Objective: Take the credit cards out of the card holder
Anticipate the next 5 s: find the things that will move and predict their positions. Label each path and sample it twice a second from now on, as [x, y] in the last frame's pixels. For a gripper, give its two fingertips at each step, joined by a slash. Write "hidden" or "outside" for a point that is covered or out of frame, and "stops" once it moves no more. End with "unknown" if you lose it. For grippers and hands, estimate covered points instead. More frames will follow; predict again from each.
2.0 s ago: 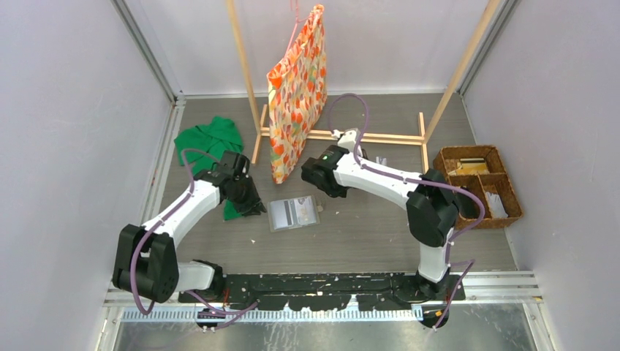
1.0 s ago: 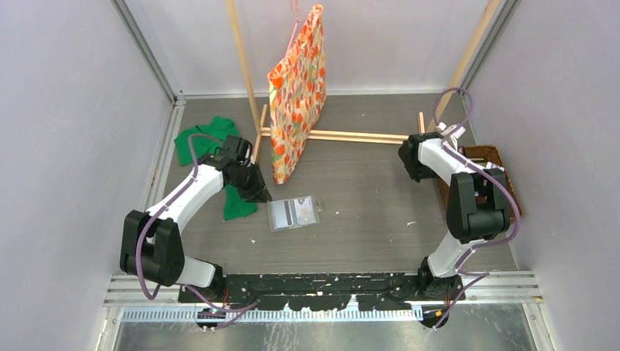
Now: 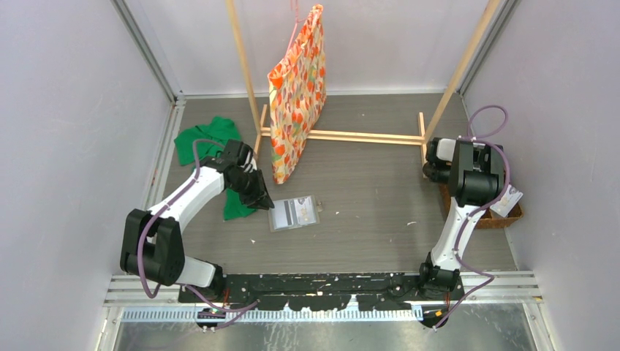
robot's left gripper: [269, 207]/[273, 205] [270, 208]/[274, 206] [269, 209]/[273, 207] [265, 208]/[270, 206] [262, 206]/[266, 205] [263, 208]/[268, 206] [279, 217]/[283, 214] [285, 212]/[291, 208] stops
robot's right gripper: [501, 197]/[501, 197] [495, 194]/[497, 194] [491, 188]/[496, 189] [461, 163]/[472, 166] [403, 191]/[424, 200] [347, 197]/[371, 200] [305, 209]/[314, 211] [307, 208]/[314, 210] [308, 208]/[313, 209] [309, 208]/[311, 208] [304, 208]/[305, 208]

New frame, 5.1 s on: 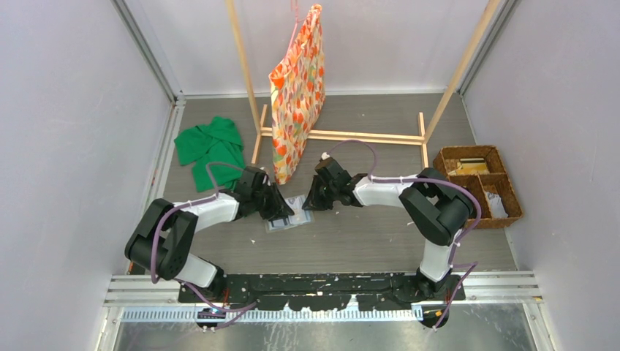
clear card holder: [289, 213] [285, 214] [281, 217] [279, 218] [277, 218] [280, 218] [284, 218] [287, 218] stops
silver patterned credit card: [298, 210] [294, 211] [288, 213] [287, 214] [286, 214] [290, 215] [294, 216] [298, 216] stops
robot's left gripper: [288, 214]/[292, 212] [286, 214]/[286, 214] [280, 216]/[280, 216] [277, 218]/[278, 218] [276, 219]/[278, 218] [273, 220]/[275, 218] [264, 222]/[266, 220] [268, 223]/[270, 221] stops
robot's right gripper: [303, 208]/[304, 208] [300, 207]/[301, 207] [298, 209]/[299, 209] [299, 209]/[299, 209] [299, 209]/[299, 209] [299, 209]/[300, 210] [305, 212]/[308, 212] [282, 209]/[286, 209] [283, 214]/[285, 215] [286, 214]/[286, 215] [290, 214]/[292, 215]

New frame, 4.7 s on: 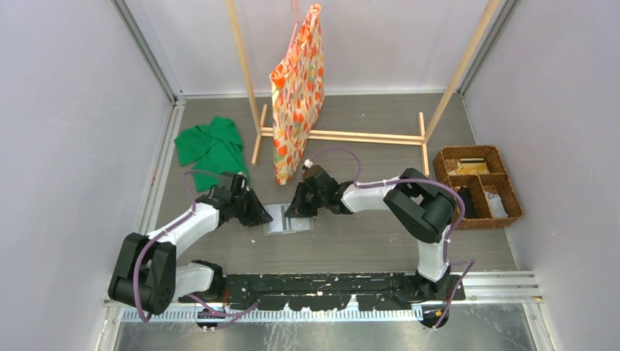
robot's left gripper: [269, 220]/[271, 218] [269, 217]/[271, 216] [271, 217]/[273, 215] [274, 218]/[275, 217] [277, 214]/[280, 211] [274, 214]/[279, 211] [274, 218]/[279, 214] [278, 218]/[283, 215] [292, 214]/[297, 211] [307, 213]/[312, 210] [290, 217]/[296, 214]
robot's right gripper: [287, 215]/[288, 215] [290, 214]/[293, 215] [312, 203]/[315, 204] [323, 206]/[326, 207] [322, 206]/[324, 207] [321, 206]/[323, 206] [321, 206]/[323, 206] [321, 206]/[323, 206] [321, 206]/[323, 206] [341, 205]/[346, 207] [312, 205]/[316, 206]

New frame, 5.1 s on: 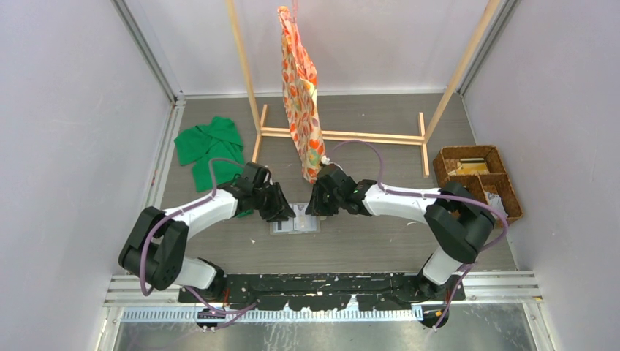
silver patterned credit card: [303, 217] [299, 217] [296, 217] [292, 217] [287, 216] [281, 215] [284, 213] [289, 206] [293, 201] [385, 169] [482, 180]
robot's left gripper: [289, 218]/[294, 215] [289, 219]/[295, 216] [289, 219]/[294, 216] [291, 218]/[291, 218] [281, 217]/[281, 217] [274, 217]/[274, 217] [279, 215]/[279, 215] [284, 205]/[284, 205] [285, 203]/[286, 202] [280, 200]/[285, 196] [281, 201]/[286, 197]
robot's right gripper: [307, 212]/[312, 212] [306, 215]/[311, 216] [302, 213]/[305, 214] [302, 213]/[305, 214] [301, 213]/[305, 213] [307, 215]/[313, 216] [297, 197]/[307, 203] [290, 195]/[294, 203] [292, 201]/[292, 201] [386, 169]/[386, 169] [484, 184]/[484, 184]

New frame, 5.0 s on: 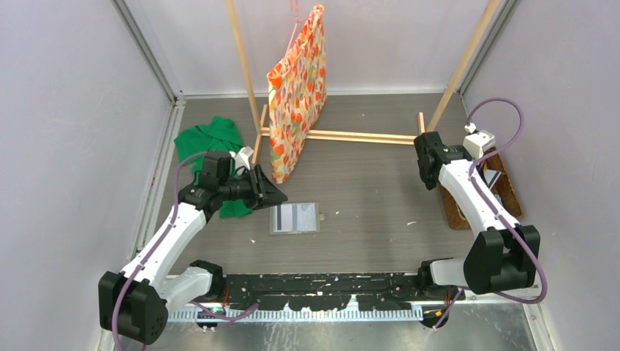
silver patterned credit card: [489, 180] [498, 178] hidden hidden [516, 194] [510, 198] [518, 167] [514, 171] [506, 198] [504, 201] [511, 203]
robot's right gripper: [487, 184]/[487, 185] [501, 181]/[501, 181] [492, 184]/[492, 184] [499, 177]/[499, 177] [512, 197]/[512, 197] [507, 200]/[507, 200] [509, 158]/[510, 158] [511, 182]/[511, 182] [499, 199]/[499, 199] [498, 198]/[498, 198] [508, 201]/[508, 201]

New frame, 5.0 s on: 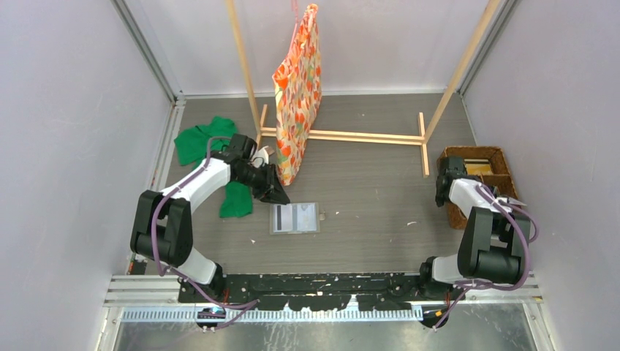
silver patterned credit card: [511, 203] hidden hidden hidden hidden [497, 205] stops
robot's left gripper: [287, 202]/[289, 201] [286, 204]/[289, 203] [286, 206]/[288, 204] [287, 207]/[289, 206] [286, 206]/[288, 204] [277, 214]/[280, 212] [272, 220]/[276, 218] [272, 221]/[276, 218] [274, 220]/[278, 217] [276, 219]/[280, 217] [285, 210]/[287, 209]
robot's right gripper: [508, 201]/[508, 201] [509, 198]/[509, 198] [506, 193]/[506, 194] [505, 189]/[501, 197] [512, 158]/[501, 180] [365, 131]/[387, 146] [330, 190]/[346, 194] [309, 206]/[318, 207] [306, 211]/[314, 211] [307, 210]/[316, 211] [299, 211]/[307, 213]

